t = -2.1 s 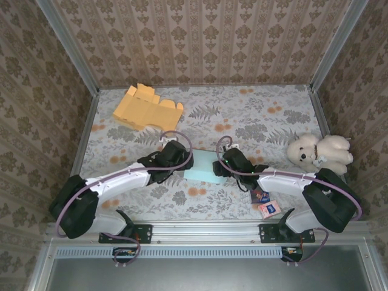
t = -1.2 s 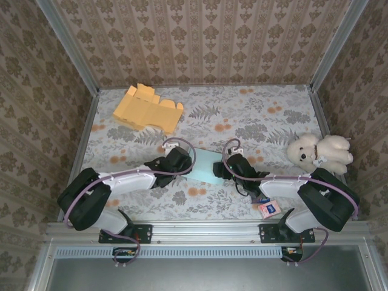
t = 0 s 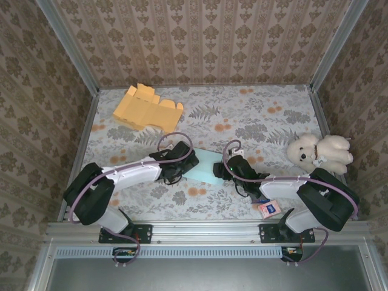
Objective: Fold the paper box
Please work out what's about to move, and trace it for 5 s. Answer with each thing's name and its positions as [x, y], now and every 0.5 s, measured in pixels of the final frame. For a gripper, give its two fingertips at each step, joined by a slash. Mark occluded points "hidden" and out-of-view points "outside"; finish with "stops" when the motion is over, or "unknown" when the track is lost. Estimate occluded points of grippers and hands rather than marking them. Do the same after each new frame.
robot's left gripper: [176, 173]/[192, 161] [179, 171]/[193, 161] [180, 172]/[193, 162] [183, 172]/[194, 163] [183, 172]/[194, 163] [184, 171]/[194, 163] stops
robot's right gripper: [216, 165]/[230, 165] [216, 165]/[230, 165] [216, 165]/[230, 165] [217, 165]/[231, 165] [217, 165]/[231, 165] [217, 165]/[231, 165] [219, 167]/[233, 166] [219, 172]/[231, 171] [214, 178]/[225, 177] [213, 178]/[226, 177] [216, 173]/[230, 172]

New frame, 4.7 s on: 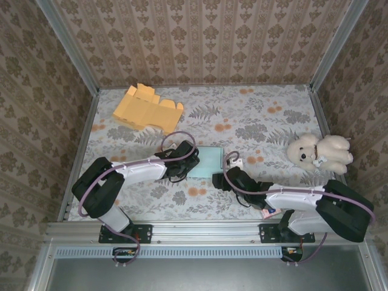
light blue paper box: [204, 162] [204, 162] [204, 161] [204, 161] [204, 161] [204, 160] [204, 158] [203, 156] [202, 154] stops
robot's right gripper: [215, 175]/[229, 174] [215, 175]/[229, 173] [212, 175]/[223, 173] [211, 175]/[221, 174] [213, 174]/[222, 173] [214, 173]/[222, 172] [214, 170]/[222, 169] [213, 168]/[223, 166] [211, 163]/[222, 161] [209, 159]/[220, 157] [217, 158]/[226, 158]

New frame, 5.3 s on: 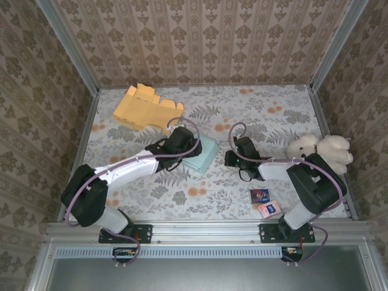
robot's left gripper: [179, 147]/[196, 145] [183, 137]/[198, 137] [188, 139]/[201, 139] [194, 138]/[206, 138] [199, 140]/[210, 139] [198, 143]/[209, 142] [188, 140]/[201, 139] [182, 153]/[196, 152] [184, 160]/[198, 159] [187, 163]/[201, 163] [192, 165]/[206, 164]
robot's right gripper: [227, 155]/[227, 155] [221, 150]/[221, 151] [221, 150]/[221, 150] [220, 150]/[220, 150] [219, 150]/[220, 150] [220, 149]/[220, 149] [223, 153]/[223, 153] [223, 160]/[223, 160] [221, 172]/[221, 172] [216, 175]/[216, 175] [214, 174]/[214, 174]

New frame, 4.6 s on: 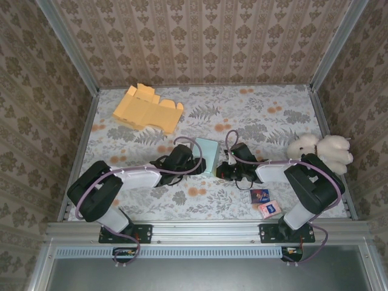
robot's left gripper: [188, 164]/[202, 164] [192, 165]/[206, 164] [192, 163]/[206, 161] [191, 163]/[205, 160] [180, 160]/[195, 156] [182, 143]/[197, 140] [190, 144]/[204, 141] [202, 142]/[214, 142] [203, 140]/[216, 140] [185, 133]/[199, 131] [177, 164]/[192, 159]
robot's right gripper: [216, 175]/[216, 175] [214, 174]/[214, 174] [213, 174]/[213, 174] [213, 174]/[214, 174] [222, 172]/[222, 172] [228, 157]/[228, 157] [225, 151]/[225, 151] [223, 149]/[223, 150] [225, 151]/[225, 151] [238, 139]/[244, 141] [231, 138]/[238, 139]

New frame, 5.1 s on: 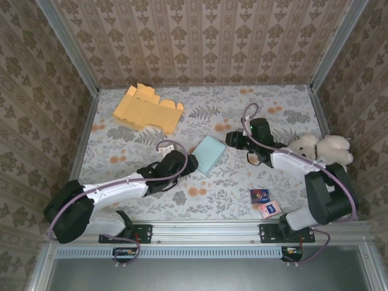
light blue paper box: [207, 155] [207, 155] [209, 154] [218, 144] [228, 134] [233, 130] [230, 134] [227, 138] [233, 139] stops
robot's left gripper: [178, 166]/[193, 160] [187, 166]/[200, 159] [191, 159]/[205, 153] [196, 146]/[210, 141] [211, 123]/[225, 119] [213, 123]/[226, 118] [208, 122]/[220, 116] [208, 136]/[220, 130] [213, 136]/[225, 131] [194, 126]/[207, 121] [139, 138]/[150, 127]
robot's right gripper: [227, 137]/[234, 138] [216, 139]/[224, 139] [216, 143]/[223, 144] [224, 136]/[231, 138] [239, 130]/[246, 133] [240, 131]/[246, 134] [237, 128]/[242, 131] [240, 134]/[245, 138] [246, 133]/[253, 136] [245, 132]/[253, 134] [221, 144]/[231, 141]

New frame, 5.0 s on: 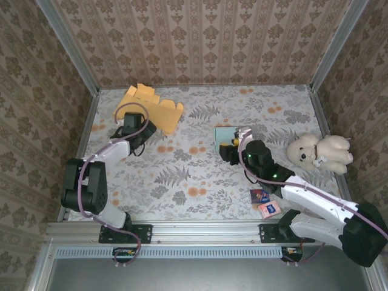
flat yellow paper box blank: [148, 110] [148, 110] [150, 110] [159, 102] [177, 118] [197, 149] [206, 159] [208, 158] [208, 158] [206, 159] [195, 163]
robot's left gripper: [139, 138]/[150, 127] [123, 132]/[131, 120] [126, 126]/[127, 123] [129, 111]/[129, 111] [143, 128]/[143, 128] [163, 148]/[163, 148] [174, 151]/[174, 151] [173, 151]/[173, 151] [173, 151]/[173, 151] [165, 148]/[171, 151] [146, 152]/[154, 151]
robot's right gripper: [221, 144]/[232, 141] [194, 148]/[212, 136] [187, 150]/[203, 135] [191, 140]/[209, 124] [198, 141]/[217, 125] [200, 135]/[211, 116] [217, 134]/[215, 118] [221, 133]/[219, 124] [223, 131]/[222, 124] [221, 130]/[221, 130] [200, 136]/[199, 136]

